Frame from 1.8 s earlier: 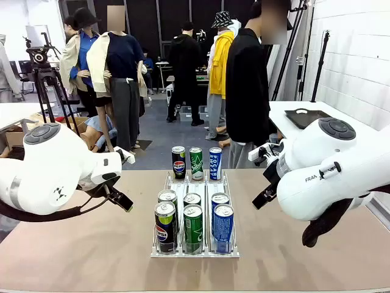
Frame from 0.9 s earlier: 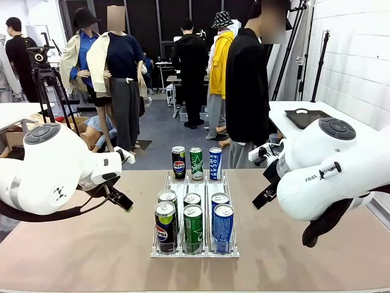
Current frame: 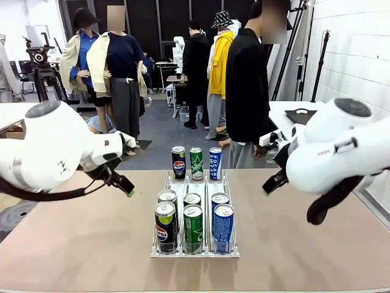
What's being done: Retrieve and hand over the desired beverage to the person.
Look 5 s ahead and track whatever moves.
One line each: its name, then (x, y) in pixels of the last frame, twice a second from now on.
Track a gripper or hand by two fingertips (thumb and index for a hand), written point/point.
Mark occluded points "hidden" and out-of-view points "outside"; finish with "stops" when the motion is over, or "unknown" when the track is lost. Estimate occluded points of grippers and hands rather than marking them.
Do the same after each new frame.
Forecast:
dark serving tray: (311, 120) (311, 120) (310, 119) (307, 110) (282, 103) (253, 110) (224, 116) (204, 123) (197, 129) (196, 131) (196, 134)
hand on the left: (264, 151)/(263, 156) outside outside (310, 107)/(310, 118) (264, 96)/(262, 111) (231, 101)/(226, 115) (199, 107)/(190, 120) (176, 114)/(165, 126) (169, 120)/(158, 132) (165, 122)/(156, 134) (164, 127)/(155, 137)
hand on the right: outside outside (298, 98)/(299, 105) (303, 90)/(301, 99) (297, 85)/(299, 95) (275, 93)/(280, 104) (253, 101)/(261, 114) (236, 110)/(246, 122) (229, 116)/(240, 127) (228, 118)/(238, 130) (230, 124)/(238, 134)
robot's left gripper: (130, 197)/(111, 186) (124, 178)/(107, 172) (112, 149)/(101, 155) (89, 139)/(82, 151) (67, 130)/(65, 144) (64, 136)/(62, 151) stops
robot's right gripper: (283, 183)/(264, 195) (289, 168)/(270, 173) (289, 164)/(278, 159) (311, 164)/(310, 152) (330, 169)/(334, 153) (336, 170)/(344, 151) (338, 163)/(347, 144) stops

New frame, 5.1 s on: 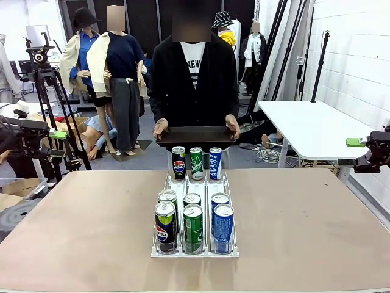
blue Pocari Sweat can: (215, 164) (215, 164) (215, 164) (215, 157) (219, 121) (218, 108) (218, 108) (217, 108) (217, 109) (218, 114) (219, 137)
hand on the left: (164, 128)/(155, 138) (161, 133)/(155, 141) (160, 136)/(154, 143) stops
hand on the right: (230, 125)/(238, 136) (218, 139)/(230, 146) (211, 151)/(226, 157) (210, 150)/(223, 156) (211, 119)/(226, 122) (210, 106)/(225, 108) (210, 107)/(225, 108) (209, 107)/(224, 108) (209, 108)/(225, 109) (210, 113)/(225, 114) (212, 134)/(226, 137)

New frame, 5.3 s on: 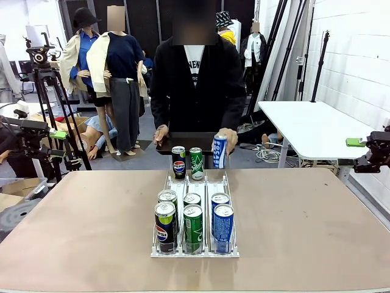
blue Pocari Sweat can: (219, 151) (216, 164) stops
hand on the right: (213, 147)/(227, 151) (210, 156)/(224, 161) (221, 150)/(235, 159) (234, 135)/(241, 149) (228, 133)/(233, 143) (230, 132)/(236, 142) (232, 131)/(238, 141) (233, 130)/(239, 140) outside outside outside
robot's right gripper: (338, 162)/(346, 143) (337, 162)/(346, 143) (332, 155)/(340, 136) (317, 147)/(316, 129) (291, 147)/(282, 134) (266, 158)/(251, 153) (250, 170)/(231, 172) (243, 177)/(222, 185) (241, 184)/(217, 194) (241, 188)/(215, 200) (241, 195)/(214, 206)

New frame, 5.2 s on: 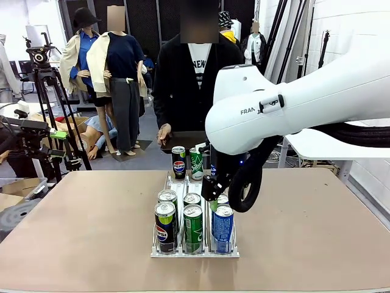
blue Pocari Sweat can: (223, 229) (223, 229) (223, 229) (223, 229) (223, 229) (222, 229) (223, 227) (228, 217) (256, 188) (276, 174) (313, 172)
blue Pocari Sweat can: (220, 216) (220, 216) (220, 216) (220, 216) (220, 216) (220, 216) (220, 216) (221, 218) (222, 227) stops
robot's right gripper: (240, 198)/(214, 209) (238, 205)/(212, 215) (238, 210)/(212, 220) (237, 212)/(212, 222) (233, 218)/(216, 225) (231, 218)/(216, 224) (232, 218)/(216, 224) (237, 211)/(221, 216) (269, 178)/(252, 183) (285, 161)/(268, 167) (329, 160)/(311, 165)

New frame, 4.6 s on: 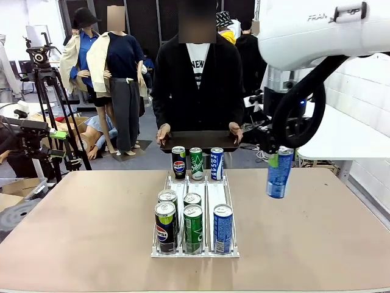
dark serving tray: (199, 142) (199, 142) (199, 142) (199, 142) (199, 137) (199, 127) (199, 133) (198, 147) (198, 163) stops
blue Pocari Sweat can: (280, 172) (322, 172) (332, 166) stops
hand on the left: (162, 137)/(158, 144) (163, 137)/(158, 144) (162, 137)/(158, 144) (162, 137)/(158, 144) (162, 132)/(157, 140) (162, 120)/(155, 130) (157, 124)/(147, 135) (150, 137)/(136, 149) (147, 153)/(132, 162) (147, 153)/(132, 162) (143, 151)/(132, 162)
hand on the right: (234, 132)/(240, 142) (235, 132)/(241, 142) (235, 132)/(241, 142) (234, 132)/(240, 142) (234, 127)/(241, 137) (237, 115)/(244, 127) (246, 119)/(256, 132) (253, 132)/(265, 146) (256, 145)/(268, 159) stops
robot's right gripper: (293, 160)/(276, 165) (336, 161)/(318, 165) (346, 156)/(329, 159) stops

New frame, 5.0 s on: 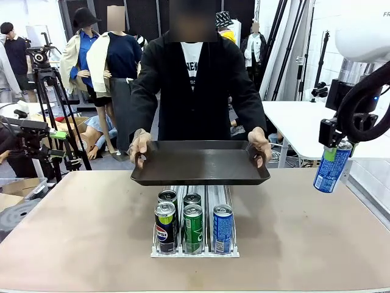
blue Pocari Sweat can: (333, 166) (319, 139) (277, 121) (233, 121) (218, 128) (213, 140) (214, 147) stops
hand on the left: (143, 151)/(132, 162) (136, 152)/(131, 161) stops
hand on the right: (258, 145)/(270, 159) (262, 153)/(270, 160) stops
robot's right gripper: (346, 156)/(329, 159) (337, 126)/(320, 130) (290, 110)/(275, 115) (244, 110)/(229, 114) (227, 117)/(213, 121) (221, 128)/(208, 132) (222, 137)/(209, 142) (223, 140)/(210, 144) (225, 134)/(209, 139) (232, 113)/(210, 119) (232, 113)/(210, 120)

